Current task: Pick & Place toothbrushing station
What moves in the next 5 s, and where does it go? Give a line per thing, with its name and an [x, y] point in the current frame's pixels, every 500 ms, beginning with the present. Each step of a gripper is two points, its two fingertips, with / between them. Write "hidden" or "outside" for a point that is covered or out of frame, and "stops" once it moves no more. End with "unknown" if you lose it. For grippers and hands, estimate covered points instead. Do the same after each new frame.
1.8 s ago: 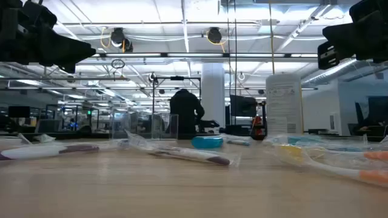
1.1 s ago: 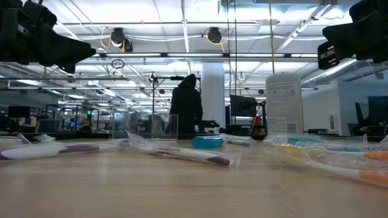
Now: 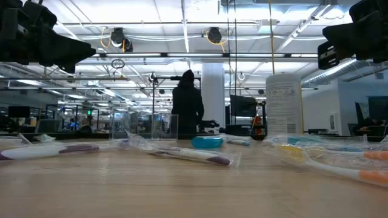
wrapped orange toothbrush: [8, 142] [8, 142] [8, 142] [8, 142] [8, 142] [8, 142] [7, 142] [17, 142] [23, 142] stops
wrapped green toothbrush: [33, 140] [33, 140] [33, 140] [33, 140] [33, 140] [33, 140] [33, 140] [39, 141] [48, 142] stops
robot's left gripper: [95, 51]/[91, 47] [95, 42]/[89, 37] [95, 19]/[90, 13] [112, 53]/[111, 50] [65, 88]/[67, 87] [19, 102]/[23, 104] outside [28, 139]/[32, 140] [12, 142]/[15, 144] [9, 153]/[11, 157] [8, 149]/[9, 150]
robot's right gripper: [327, 39]/[327, 40] [327, 35]/[327, 35] outside [311, 5]/[311, 5] [306, 12]/[306, 13] stops

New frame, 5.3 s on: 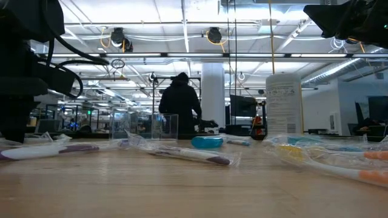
wrapped orange toothbrush: [23, 141] [70, 115] [117, 89] [152, 71] [137, 84] [129, 88] [127, 108] [126, 112] stops
robot's left gripper: [10, 148]/[10, 148] [122, 51]/[123, 50] [169, 12]/[170, 11] [152, 59]/[153, 59] [143, 56]/[144, 56] [134, 71]/[134, 71] [127, 83]/[132, 82] [123, 50]/[129, 48] [128, 38]/[133, 35] [125, 51]/[130, 48] [125, 52]/[129, 49]
robot's right gripper: [305, 14]/[305, 14] [305, 13]/[305, 13] [307, 10]/[306, 10] [303, 16]/[303, 16] [299, 22]/[299, 22] [299, 22]/[299, 22] outside outside [223, 67]/[223, 67] [216, 95]/[217, 95] [215, 122]/[221, 121]

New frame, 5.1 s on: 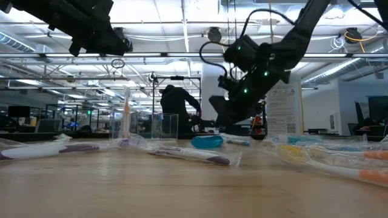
wrapped blue toothbrush: [233, 140] [235, 140] [229, 135] [193, 110] [180, 79] [179, 63] [170, 73] [166, 90] [164, 108] [159, 112] [156, 112]
robot's left gripper: [125, 52]/[129, 49] [125, 52]/[129, 49] [125, 53]/[129, 49] [125, 53]/[129, 50] [125, 54]/[130, 51] [126, 56]/[130, 53] [126, 55]/[131, 52] [127, 53]/[132, 51] [126, 57]/[131, 54] [127, 57]/[131, 54] [134, 51]/[136, 44]
robot's right gripper: [217, 127]/[223, 127] [221, 142]/[227, 141] [214, 137]/[215, 137] [176, 82]/[176, 82] [177, 60]/[177, 60] [172, 39]/[172, 39] [170, 53]/[170, 53] [164, 79]/[164, 79] [164, 90]/[164, 90] [177, 94]/[181, 93] [217, 94]/[221, 93]

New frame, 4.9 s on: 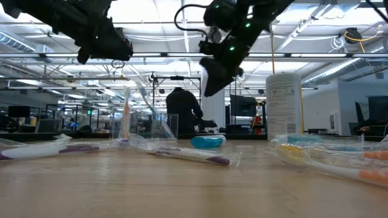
robot's left gripper: [131, 57]/[134, 52] [152, 16]/[152, 5] [166, 3]/outside outside outside outside outside outside outside outside outside
robot's right gripper: [211, 95]/[214, 94] [246, 87]/[249, 88] [251, 70]/[254, 73] [251, 73]/[254, 76] [252, 73]/[254, 77] [256, 68]/[256, 72] [253, 62]/[254, 67] stops

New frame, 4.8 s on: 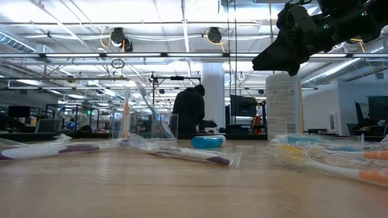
small teal mouthwash bottle: hidden hidden [135, 22] [140, 57] [149, 63] [169, 47] [170, 23] [156, 58] [148, 94] [148, 117] [147, 117]
robot's left gripper: outside outside outside [142, 47]/[149, 47] [152, 60]/[159, 61] [177, 33]/[183, 31] [178, 5]/[183, 3] [161, 53]/[165, 51] [153, 82]/[158, 81] [153, 104]/[158, 104] [153, 104]/[158, 104]
robot's right gripper: [253, 62]/[254, 67] [253, 62]/[254, 67] [253, 61]/[254, 66] [251, 58]/[252, 62] [250, 53]/[250, 57] [248, 48]/[249, 52] [248, 48]/[249, 52] [248, 48]/[249, 52] [247, 44]/[247, 49] stops

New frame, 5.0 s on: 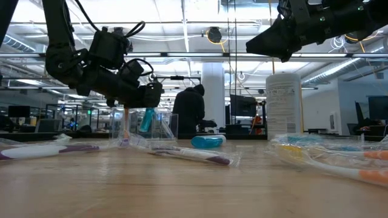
wrapped green toothbrush: [48, 142] [48, 142] [48, 142] [48, 142] [48, 142] [48, 142] [48, 142] [48, 142] [50, 142] [61, 130] [89, 101]
robot's left gripper: [153, 104]/[158, 104] [153, 105]/[159, 105] [152, 106]/[160, 105] [157, 70]/[164, 67] [172, 35]/[172, 25] [145, 92]/[147, 87] [81, 122]/[86, 115] [52, 136]/[61, 133] [56, 149]/[68, 146] [68, 147]/[69, 147] [115, 91]/[115, 91]

